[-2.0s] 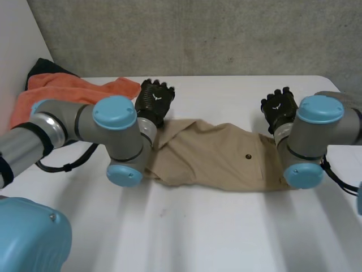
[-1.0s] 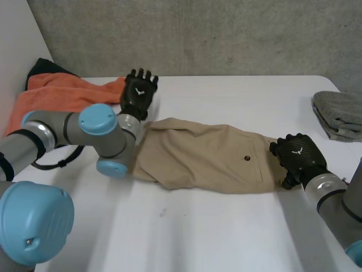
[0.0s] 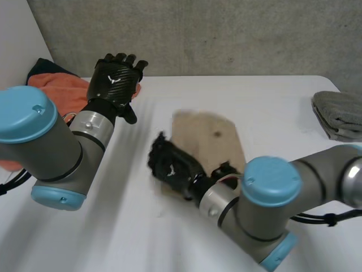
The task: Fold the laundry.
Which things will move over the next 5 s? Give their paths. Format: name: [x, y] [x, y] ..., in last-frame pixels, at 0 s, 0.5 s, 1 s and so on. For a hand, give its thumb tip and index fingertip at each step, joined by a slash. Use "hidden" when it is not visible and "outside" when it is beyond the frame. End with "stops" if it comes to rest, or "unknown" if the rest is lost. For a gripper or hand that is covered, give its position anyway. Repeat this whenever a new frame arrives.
tan shorts: [205, 156] [206, 164] [205, 168] [199, 167] [196, 160] [200, 155] [239, 123] [342, 74] [343, 98] [343, 107] [343, 107]
left robot hand: [133, 121]/[145, 63] [188, 135]/[204, 77] [178, 182]/[188, 132] [197, 141]/[235, 78] [210, 148]/[259, 83] [209, 150]/[262, 85] [207, 144]/[258, 75] [212, 131]/[261, 55] [216, 133]/[266, 57] [171, 119]/[207, 51] [52, 115]/[56, 78]
right robot hand: [167, 180]/[152, 160] [235, 156]/[222, 109] [237, 177]/[229, 134] [227, 208]/[206, 158] [215, 191]/[198, 151] [221, 176]/[208, 135] [237, 139]/[231, 109] outside outside outside [267, 159]/[244, 105]

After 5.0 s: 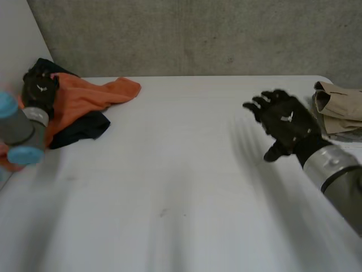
orange towel: [61, 109] [69, 70] [176, 159] [178, 140] [180, 121] [181, 110] [176, 131] [166, 135] [149, 111] [160, 123] [178, 144]
left robot hand: [52, 115]/[56, 78] [43, 42]/[40, 14] [177, 192]/[189, 138] [171, 149]/[182, 101] [166, 105]/[176, 64] [157, 80]/[167, 43] [139, 123]/[152, 83] [128, 125]/[142, 82] [129, 62]/[142, 18] [127, 84]/[142, 40] [125, 128]/[143, 82]
right robot hand: [267, 159]/[244, 105] [273, 175]/[251, 121] [280, 173]/[260, 117] [266, 145]/[249, 98] [252, 117]/[238, 78] [239, 103]/[227, 69] [228, 142]/[214, 101] [217, 166]/[205, 126] [204, 165]/[202, 139] [231, 169]/[224, 140] [266, 176]/[251, 137]

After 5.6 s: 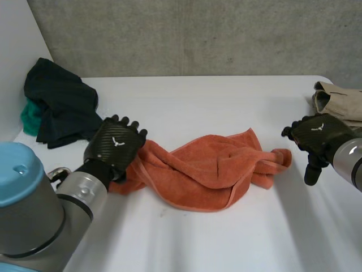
orange towel: [200, 170] [199, 168] [191, 153] [203, 116] [200, 49] [200, 125] [204, 166] [200, 162] stops
left robot hand: [123, 180]/[144, 133] [124, 176]/[143, 140] [112, 136]/[126, 100] [95, 71]/[103, 40] [77, 39]/[80, 17] [86, 158]/[101, 127] [88, 176]/[106, 145] [107, 147]/[116, 121] [106, 140]/[119, 94] [108, 154]/[124, 105] [111, 160]/[125, 109]
right robot hand: [309, 183]/[283, 134] [281, 179]/[271, 152] [290, 147]/[282, 129] [322, 81]/[309, 56] [331, 42]/[324, 17] [317, 154]/[300, 129] [318, 170]/[299, 147] [295, 131]/[282, 107] [305, 126]/[291, 87] [306, 154]/[295, 118] [311, 164]/[298, 137]

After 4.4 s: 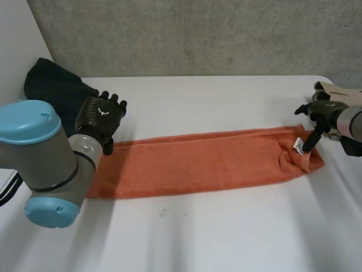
orange towel: [200, 164] [202, 164] [205, 162] [209, 159] [198, 165] [198, 165] [207, 166] [212, 169] [201, 171] [203, 172] [202, 169]
left robot hand: [108, 152]/[124, 103] [110, 159]/[125, 109] [109, 161]/[123, 109] [101, 158]/[113, 104] [110, 138]/[123, 79] [166, 159]/[178, 110] [161, 160]/[172, 107] [138, 151]/[148, 91] [126, 145]/[134, 84] [157, 176]/[166, 121] [181, 186]/[199, 131]
right robot hand: [305, 150]/[296, 113] [310, 163]/[297, 134] [285, 157]/[273, 136] [219, 137]/[203, 118] [196, 145]/[170, 100] [241, 181]/[224, 146] [267, 181]/[253, 154] [257, 175]/[243, 153] [167, 184]/[151, 163] [210, 182]/[194, 147] [232, 179]/[217, 137]

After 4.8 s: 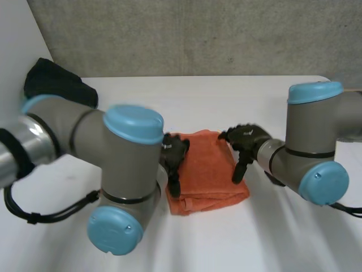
orange towel: [204, 173] [199, 164] [193, 156] [303, 64] [342, 84] [342, 95] stops
dark navy shorts: [64, 105] [64, 105] [64, 105] [64, 105] [64, 105] [64, 105] [64, 105] [63, 105] [167, 163] [178, 177] [174, 158]
left robot hand: [175, 195]/[186, 143] [190, 173]/[218, 114] [204, 151]/[251, 85] [212, 125]/[261, 45] [213, 126]/[261, 47] [218, 88]/[249, 10] [53, 65]/[59, 10] [61, 102]/[66, 72] [204, 146]/[213, 116] [140, 157]/[153, 115] [154, 131]/[166, 90]
right robot hand: [236, 181]/[219, 137] [227, 175]/[213, 137] [218, 169]/[207, 136] [326, 75]/[325, 45] outside outside [312, 85]/[304, 15] [287, 155]/[268, 100] [294, 151]/[278, 94] [264, 186]/[245, 130] [274, 178]/[259, 120]

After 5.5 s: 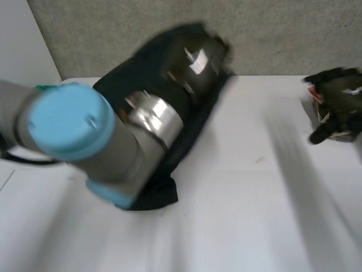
dark navy shorts: [160, 116] [222, 201] [222, 201] [221, 186] [219, 170] [203, 67] [185, 121] [183, 144] [183, 146] [187, 153] [191, 162]
left robot hand: [221, 79]/[227, 48] [233, 134]/[261, 90] [205, 142]/[217, 121] [202, 119]/[213, 95] [200, 96]/[208, 69] [164, 58]/[170, 22] [139, 163]/[155, 121] [127, 204]/[141, 167] [135, 205]/[148, 171] [139, 215]/[153, 180] [141, 230]/[158, 192]
right robot hand: [312, 141]/[305, 79] [319, 151]/[311, 99] [272, 192]/[271, 146] [269, 153]/[263, 114] [266, 114]/[254, 82] [264, 72]/[255, 38] [248, 155]/[235, 126] [246, 182]/[231, 153] [248, 184]/[232, 154] [251, 189]/[235, 159] [255, 196]/[238, 165]

